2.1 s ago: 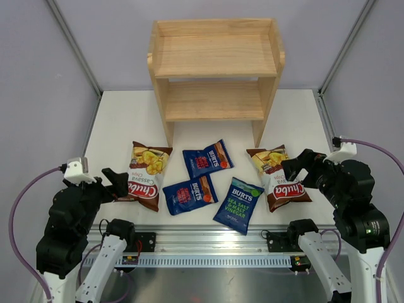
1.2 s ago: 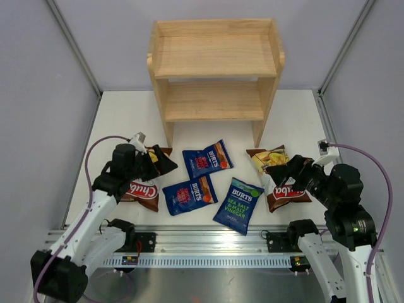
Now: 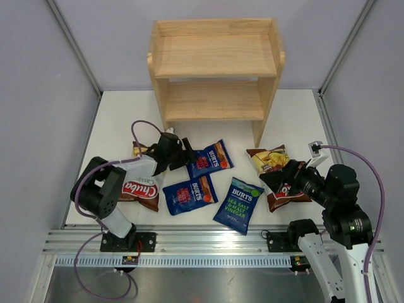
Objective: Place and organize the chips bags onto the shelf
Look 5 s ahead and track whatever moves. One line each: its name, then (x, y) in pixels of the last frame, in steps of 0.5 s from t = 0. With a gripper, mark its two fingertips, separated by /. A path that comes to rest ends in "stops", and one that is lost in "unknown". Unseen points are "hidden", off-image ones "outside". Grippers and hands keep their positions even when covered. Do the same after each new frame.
blue Burts spicy sweet chilli bag: (208, 159) (212, 159) (215, 158) (217, 154) (229, 165) (230, 162) (231, 156) (235, 119) (238, 73) (237, 60) (242, 56)
robot's left gripper: (184, 164)/(197, 158) (197, 162)/(197, 162) (200, 151)/(200, 151) (198, 149)/(198, 149) (210, 157)/(210, 157) (211, 154)/(211, 154) (176, 136)/(193, 136) (130, 152)/(154, 152) (130, 165)/(154, 166) (128, 166)/(151, 167) (127, 166)/(151, 168)
robot's right gripper: (261, 175)/(276, 174) (259, 175)/(274, 174) (256, 176)/(269, 175) (246, 174)/(252, 171) (239, 168)/(240, 162) (235, 167)/(235, 166) (235, 163)/(236, 162) (241, 124)/(241, 124) (240, 76)/(240, 78) (240, 63)/(240, 67) (242, 53)/(243, 61)

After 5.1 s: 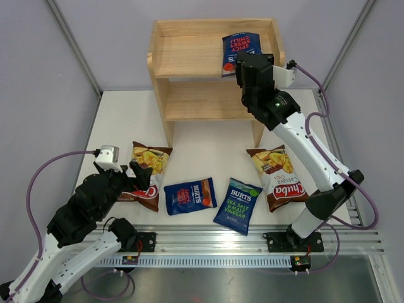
blue Burts spicy sweet chilli bag: (242, 55) (244, 56) (252, 56) stops
robot's left gripper: (127, 166)/(151, 168) (128, 166)/(151, 168) (128, 166)/(152, 168) (129, 166)/(152, 169) (129, 166)/(152, 169) (128, 166)/(152, 168) (131, 167)/(155, 168) (167, 181)/(187, 187) (183, 180)/(200, 193) (183, 183)/(197, 193) (182, 184)/(196, 193)
robot's right gripper: (242, 52)/(243, 62) (247, 61)/(247, 68) (258, 62)/(258, 65) (259, 55)/(259, 61) (264, 51)/(262, 69) (266, 61)/(267, 89) (292, 87)/(298, 109) (259, 167)/(274, 161) (257, 215)/(258, 195) (269, 241)/(263, 212) (268, 242)/(261, 214)

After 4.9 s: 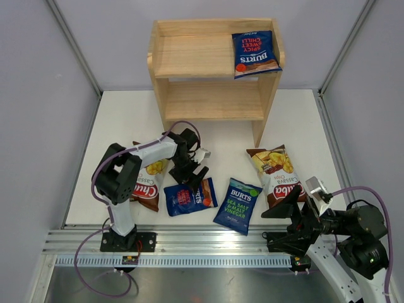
blue Burts spicy sweet chilli bag: (191, 197) (191, 197) (191, 198) (192, 186) (181, 153) (165, 124) (168, 118) (170, 120) (177, 125) (187, 138) (198, 170)
robot's left gripper: (182, 184)/(196, 194) (184, 181)/(198, 190) (186, 186)/(193, 191) (191, 180)/(191, 180) (176, 143)/(176, 143) (157, 122)/(157, 122) (159, 119)/(159, 119) (163, 125)/(162, 125) (163, 133)/(155, 120) (144, 119)/(152, 128) (196, 157)/(196, 171)
robot's right gripper: (268, 242)/(262, 214) (266, 239)/(260, 212) (264, 236)/(258, 210) (255, 222)/(253, 201) (228, 185)/(231, 177) (190, 186)/(197, 168) (175, 155)/(186, 134) (171, 139)/(181, 122) (175, 137)/(179, 130) (197, 158)/(199, 151) (211, 189)/(211, 182)

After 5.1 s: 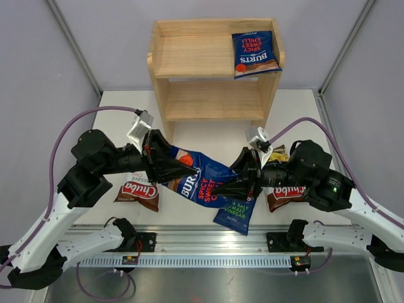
blue Burts spicy sweet chilli bag: (201, 177) (201, 177) (203, 169) (198, 165) (196, 148) (210, 94) (208, 55) (211, 41) (215, 39) (218, 47) (219, 51)
robot's left gripper: (196, 164)/(196, 170) (191, 166)/(191, 166) (183, 157)/(183, 157) (180, 154)/(180, 154) (147, 118)/(158, 121) (125, 139)/(150, 137) (132, 165)/(156, 169) stops
robot's right gripper: (211, 190)/(211, 183) (213, 185)/(213, 178) (217, 182)/(217, 173) (215, 175)/(215, 170) (212, 160)/(214, 156) (221, 102)/(223, 102) (207, 70)/(207, 73) (207, 41)/(207, 45) (213, 44)/(214, 49) (214, 43)/(215, 53) (216, 48)/(218, 64)

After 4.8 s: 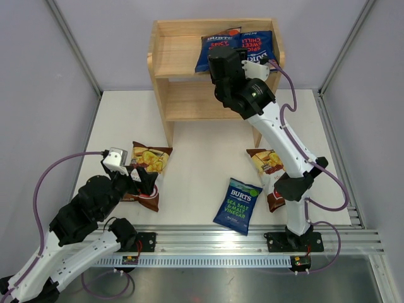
robot's left gripper: (134, 167)/(157, 172) (134, 167)/(157, 172) (134, 167)/(157, 172) (134, 167)/(157, 172) (134, 167)/(157, 172) (133, 167)/(156, 172) (133, 167)/(156, 172) (134, 167)/(156, 173) (132, 167)/(155, 172) (135, 168)/(158, 172) (186, 186)/(204, 193)
robot's right gripper: (216, 47)/(218, 62) (215, 47)/(217, 69) (220, 51)/(222, 73) (220, 68)/(221, 77) (219, 59)/(221, 70) (217, 56)/(219, 69) (213, 60)/(214, 73) (219, 53)/(222, 77) (221, 59)/(227, 85) (247, 117)/(265, 122) (267, 174)/(282, 171)

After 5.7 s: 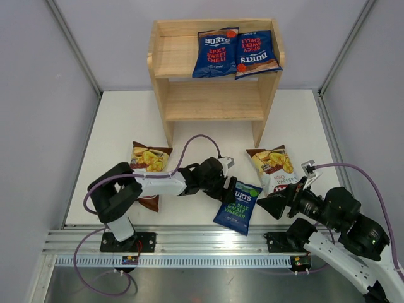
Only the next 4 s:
blue Burts sea salt and malt vinegar bag: (239, 206) (230, 203) (210, 188) (180, 157) (173, 142) (175, 145) (180, 147) (185, 151) (186, 160)
robot's left gripper: (220, 193)/(235, 201) (230, 199)/(234, 200) (205, 182)/(205, 182) (170, 156)/(170, 156) (163, 145)/(163, 145) (165, 149)/(165, 149) (157, 146)/(159, 144) (152, 149)/(162, 154) (162, 156)/(164, 161)
robot's right gripper: (258, 200)/(270, 194) (255, 201)/(267, 195) (237, 201)/(248, 197) (214, 195)/(218, 190) (191, 185)/(192, 174) (178, 166)/(181, 159) (180, 164)/(181, 162) (193, 169)/(193, 166) (192, 178)/(193, 175)

